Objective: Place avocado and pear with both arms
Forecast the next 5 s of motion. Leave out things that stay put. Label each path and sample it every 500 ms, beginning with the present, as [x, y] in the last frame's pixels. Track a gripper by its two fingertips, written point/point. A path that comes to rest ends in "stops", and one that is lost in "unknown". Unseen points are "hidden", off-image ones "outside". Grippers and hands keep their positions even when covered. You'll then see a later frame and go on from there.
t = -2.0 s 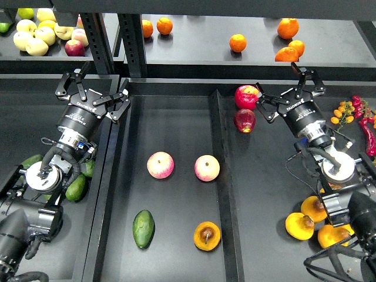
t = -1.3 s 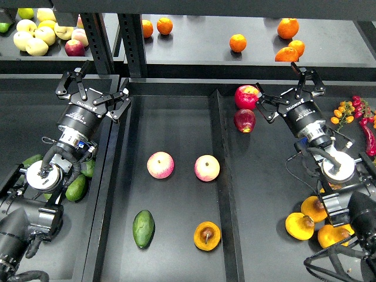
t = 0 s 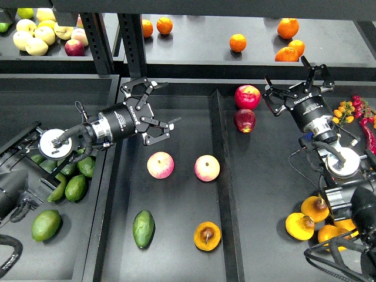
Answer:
green avocado: [143, 229] [143, 229] [143, 229] [143, 229] [144, 229] [147, 230] [147, 229] [142, 223] [129, 214] [104, 201] [78, 188]
robot's left gripper: [178, 110]/[180, 141] [183, 153]/[169, 180] [169, 207]/[146, 224] [153, 218]/[129, 232] [152, 222]/[128, 236] [150, 226]/[126, 239] [149, 226]/[127, 237] [142, 227]/[130, 233] [149, 214]/[138, 219] [112, 172]/[101, 179] [84, 182]/[72, 189]

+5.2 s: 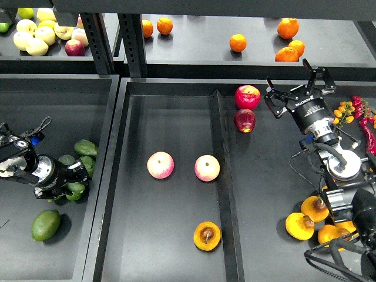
green avocado: [69, 183] [67, 183] [67, 183] [65, 228] [50, 258] [57, 254] stops
robot's left gripper: [77, 182]/[65, 191] [81, 179]/[60, 194] [94, 154]/[72, 175] [120, 123]/[113, 152] [134, 92]/[148, 122] [103, 81]/[129, 103] [97, 77]/[126, 96] [96, 80]/[125, 99] [96, 79]/[125, 99] stops
robot's right gripper: [308, 67]/[274, 82] [307, 67]/[274, 82] [307, 67]/[273, 82] [306, 64]/[273, 79] [305, 67]/[273, 82] [306, 69]/[274, 83] [283, 73]/[253, 92] [245, 74]/[230, 106] [220, 107]/[224, 140] [219, 178]/[232, 206] [218, 206]/[233, 234]

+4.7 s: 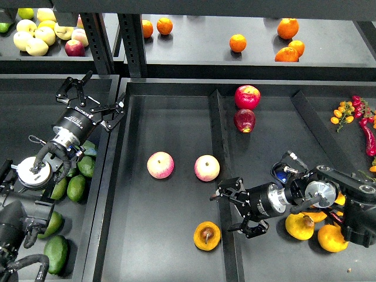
yellow-orange pear: [207, 236] [207, 236] [207, 236] [207, 236] [207, 236] [207, 236] [207, 236] [203, 233] [205, 231] [217, 206] [230, 176]
robot's left gripper: [97, 78]/[126, 98] [97, 75]/[126, 96] [98, 76]/[127, 96] [99, 76]/[128, 96] [101, 76]/[130, 98] [102, 77]/[131, 98] [103, 78]/[132, 99] [105, 79]/[133, 101] stops
robot's right gripper: [217, 191]/[231, 219] [215, 215]/[229, 244] [211, 215]/[225, 243] [216, 189]/[228, 217] [216, 198]/[229, 226] [209, 209]/[221, 234] [209, 214]/[219, 237] [207, 216]/[213, 231] [210, 222]/[212, 228] [212, 216]/[213, 217] [234, 168]/[234, 169]

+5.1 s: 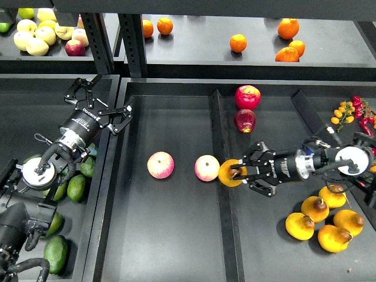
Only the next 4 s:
yellow-orange pear: [232, 173] [250, 176] [256, 207] [261, 214] stops
robot's left gripper: [106, 80]/[134, 102] [107, 80]/[135, 102] [107, 80]/[135, 103] [106, 80]/[134, 102] [106, 80]/[134, 102] [103, 78]/[132, 100] [101, 76]/[131, 97] [94, 72]/[125, 91] [99, 75]/[130, 95]
robot's right gripper: [242, 167]/[242, 168] [267, 189]/[267, 190] [266, 207]/[266, 209] [269, 203]/[269, 218] [273, 182]/[269, 208] [282, 122]/[264, 148] [270, 121]/[249, 142] [301, 106]/[272, 116] [297, 102]/[269, 116]

